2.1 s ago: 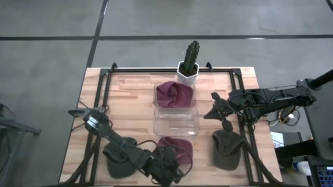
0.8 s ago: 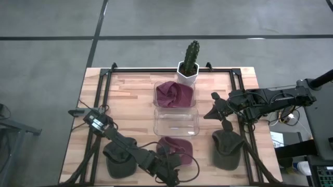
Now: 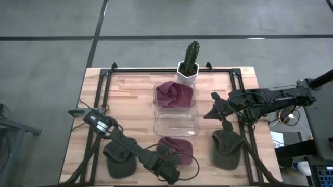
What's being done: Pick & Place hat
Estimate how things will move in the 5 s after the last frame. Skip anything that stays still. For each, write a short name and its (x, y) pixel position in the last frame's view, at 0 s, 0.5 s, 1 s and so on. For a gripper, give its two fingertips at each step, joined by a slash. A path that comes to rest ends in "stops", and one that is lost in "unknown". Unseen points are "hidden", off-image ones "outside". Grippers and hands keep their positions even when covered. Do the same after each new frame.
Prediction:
maroon cap: (175, 151) (175, 150) (175, 152) (169, 147) (160, 141) (168, 131) (171, 114) (172, 99) (172, 99) (169, 99) (169, 98)
robot's left gripper: (173, 159)/(175, 167) (172, 157)/(174, 163) (174, 163)/(174, 164) (169, 168)/(169, 168) (157, 154)/(157, 154) (157, 143)/(157, 143) (162, 123)/(162, 123) (163, 108)/(163, 108) stops
robot's right gripper: (204, 118)/(204, 118) (204, 118)/(204, 118) (204, 118)/(204, 118) (204, 118)/(204, 118) (200, 119)/(200, 119) (186, 119)/(186, 119) (192, 99)/(192, 99) (188, 98)/(188, 91) (180, 96)/(181, 88) (181, 90)/(181, 90) (182, 88)/(182, 88)

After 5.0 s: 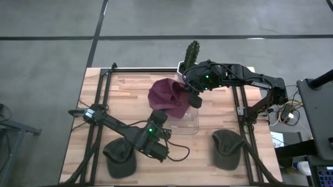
maroon cap: (169, 98) (169, 96) (171, 87) (178, 68) (182, 89) (177, 93) (172, 91) (172, 90) (173, 91) (174, 92) (174, 94)
robot's left gripper: (164, 108)/(164, 108) (164, 109)/(163, 112) (160, 120)/(160, 126) (145, 120)/(150, 128) (132, 111)/(139, 116) (133, 114)/(139, 118) stops
robot's right gripper: (182, 88)/(182, 88) (182, 88)/(182, 88) (184, 81)/(184, 81) (193, 63)/(193, 63) (194, 84)/(194, 84) (193, 88)/(193, 88) (176, 84)/(176, 84) (175, 79)/(175, 79) (176, 80)/(176, 80) (176, 81)/(176, 81) (177, 85)/(177, 85)

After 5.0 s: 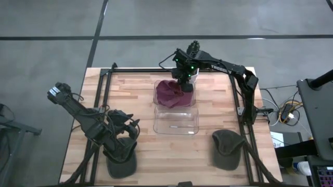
robot's right gripper: (177, 85)/(177, 85) (179, 88)/(178, 84) (183, 82)/(182, 77) (170, 81)/(170, 81) (170, 84)/(170, 83) (168, 88)/(168, 88) (170, 93)/(170, 92) (170, 95)/(170, 95) (172, 98)/(171, 98) stops

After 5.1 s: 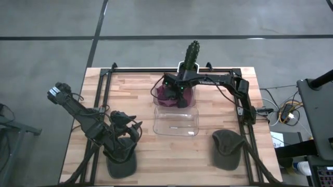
robot's right gripper: (174, 98)/(174, 98) (176, 94)/(176, 94) (191, 104)/(191, 104) (214, 120)/(214, 120) (232, 133)/(233, 133) (238, 149)/(238, 149) (242, 155)/(245, 153) (237, 153)/(246, 151) (236, 153)/(244, 152) (233, 154)/(240, 153) (235, 152)/(235, 151)

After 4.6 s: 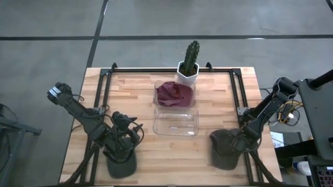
dark grey cap: (226, 149) (224, 151) (227, 151) (217, 137) (195, 125) (179, 118) (176, 119) (175, 120) stops
robot's right gripper: (233, 153)/(239, 152) (235, 152)/(235, 152) (240, 149)/(240, 149) (230, 131)/(230, 131) (208, 113)/(208, 113) (185, 103)/(185, 103) (180, 105)/(180, 105) (179, 109)/(179, 108) (179, 110)/(178, 110) (179, 112)/(178, 109) (181, 110)/(180, 106)

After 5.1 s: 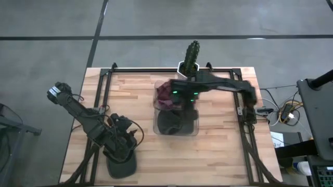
dark grey cap: (121, 157) (121, 157) (121, 157) (121, 157) (123, 157) (132, 157) (136, 156) (138, 157) (138, 157) (137, 158) (132, 160)
robot's left gripper: (132, 123)/(137, 129) (117, 139)/(123, 143) (101, 155)/(109, 156) (105, 160)/(113, 162) (108, 161)/(115, 162) (121, 160)/(128, 162) (126, 156)/(132, 159) (128, 158)/(133, 160) (124, 161)/(129, 163) (128, 161)/(128, 161) (117, 169)/(117, 169)
robot's right gripper: (183, 110)/(183, 106) (199, 106)/(199, 103) (205, 109)/(205, 106) stops

